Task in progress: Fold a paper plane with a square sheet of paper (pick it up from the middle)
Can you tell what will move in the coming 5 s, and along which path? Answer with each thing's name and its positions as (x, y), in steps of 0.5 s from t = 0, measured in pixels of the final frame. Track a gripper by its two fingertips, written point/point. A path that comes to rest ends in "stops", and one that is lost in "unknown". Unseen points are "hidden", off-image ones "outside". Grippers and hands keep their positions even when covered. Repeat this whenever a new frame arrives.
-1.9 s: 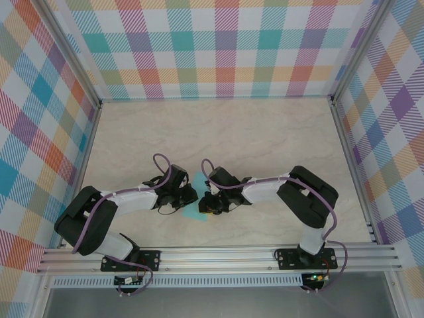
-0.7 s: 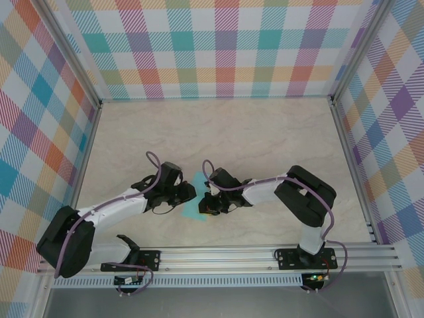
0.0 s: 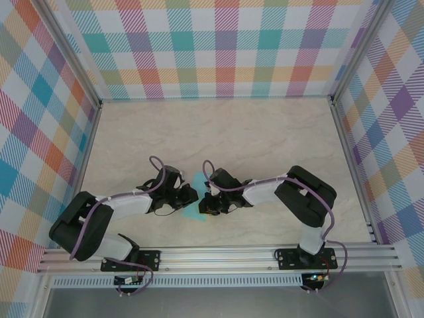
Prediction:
robot's left gripper: (197, 198)/(198, 198) (199, 199)/(199, 198) (199, 198)/(200, 197) (197, 196)/(198, 195) (198, 193)/(199, 192) (198, 193)/(199, 191) (197, 192)/(199, 191) (196, 189)/(198, 187) (191, 180)/(193, 179) (196, 182)/(198, 181) (199, 188)/(200, 187)

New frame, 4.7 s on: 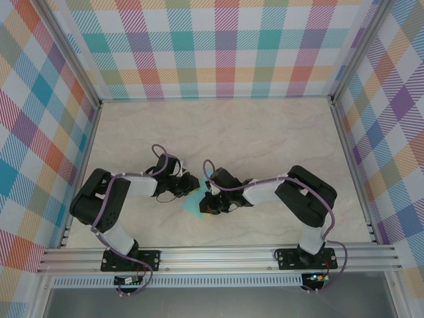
robot's left gripper: (199, 188)/(201, 187) (198, 188)/(200, 187) (195, 191)/(197, 189) (188, 186)/(191, 184) (189, 190)/(193, 188) (194, 197)/(197, 195) (198, 197)/(201, 196) (188, 192)/(194, 190) (182, 194)/(188, 192) (184, 195)/(190, 193) (196, 195)/(198, 194)
robot's right gripper: (200, 213)/(201, 213) (201, 213)/(201, 213) (205, 213)/(206, 213) (207, 213)/(209, 213) (205, 215)/(208, 216) (212, 202)/(220, 203) (213, 205)/(217, 206) (204, 200)/(207, 201) stops

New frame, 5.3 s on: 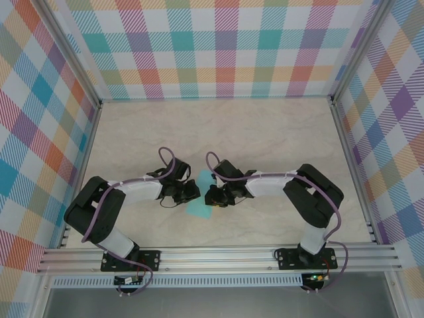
light blue paper: (205, 193) (205, 193) (205, 193) (205, 193) (205, 193) (225, 187) (261, 178) (243, 191) (230, 195) (227, 196) (227, 196)
robot's left gripper: (197, 197)/(199, 196) (198, 197)/(199, 196) (198, 197)/(199, 196) (198, 197)/(199, 196) (196, 196)/(198, 195) (180, 190)/(185, 187) (159, 198)/(167, 193) (145, 200)/(153, 195) (149, 201)/(158, 195) (199, 192)/(206, 189) (216, 193)/(220, 192)
robot's right gripper: (206, 204)/(210, 204) (210, 197)/(218, 199) (209, 195)/(217, 198) (207, 193)/(214, 197) (205, 199)/(209, 200) (214, 196)/(214, 196) (261, 178)/(262, 178) (240, 199)/(242, 198) (212, 204)/(224, 201) (239, 198)/(245, 200) (235, 200)/(240, 201)

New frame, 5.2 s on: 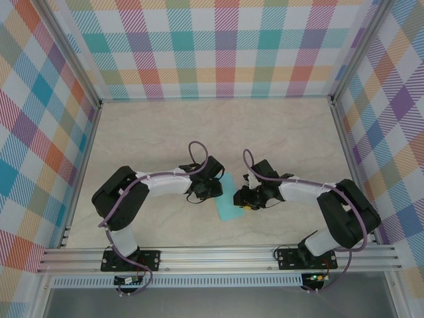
robot's left gripper: (214, 194)/(219, 193) (216, 192)/(221, 192) (216, 193)/(221, 192) (216, 193)/(221, 192) (215, 193)/(221, 192) (216, 193)/(221, 193) (214, 194)/(223, 194) (224, 209)/(238, 218) (227, 207)/(240, 218) (229, 206)/(235, 210) (226, 209)/(226, 209)
robot's right gripper: (234, 204)/(240, 206) (237, 201)/(245, 204) (234, 201)/(241, 204) (234, 197)/(242, 200) (235, 196)/(242, 200) (233, 198)/(239, 201) (234, 198)/(237, 200) (232, 195)/(234, 196) (232, 195)/(234, 196) (232, 196)/(234, 198) (235, 195)/(240, 198)

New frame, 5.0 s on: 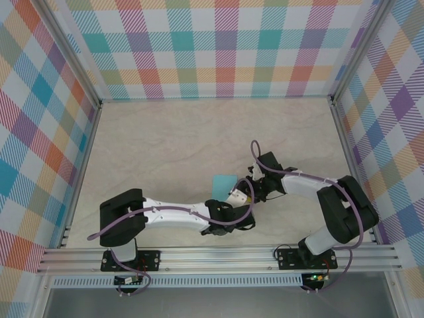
robot's left gripper: (226, 209)/(226, 209) (224, 209)/(224, 209) (221, 207)/(221, 207) (216, 203)/(216, 203) (216, 203)/(216, 203) (215, 201)/(215, 201) stops
robot's right gripper: (235, 195)/(240, 198) (233, 186)/(235, 186) (227, 189)/(228, 190) stops

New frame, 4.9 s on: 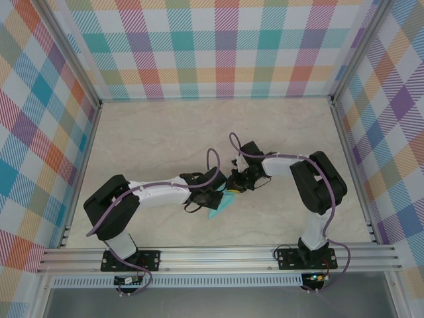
robot's right gripper: (227, 190)/(228, 190) (227, 190)/(228, 190) (227, 190)/(228, 190) (227, 190)/(228, 190) (230, 185)/(232, 186) (225, 197)/(226, 198) (221, 193)/(223, 194) (227, 199)/(228, 200) (228, 198)/(231, 199) (226, 201)/(228, 201) (227, 201)/(228, 202)

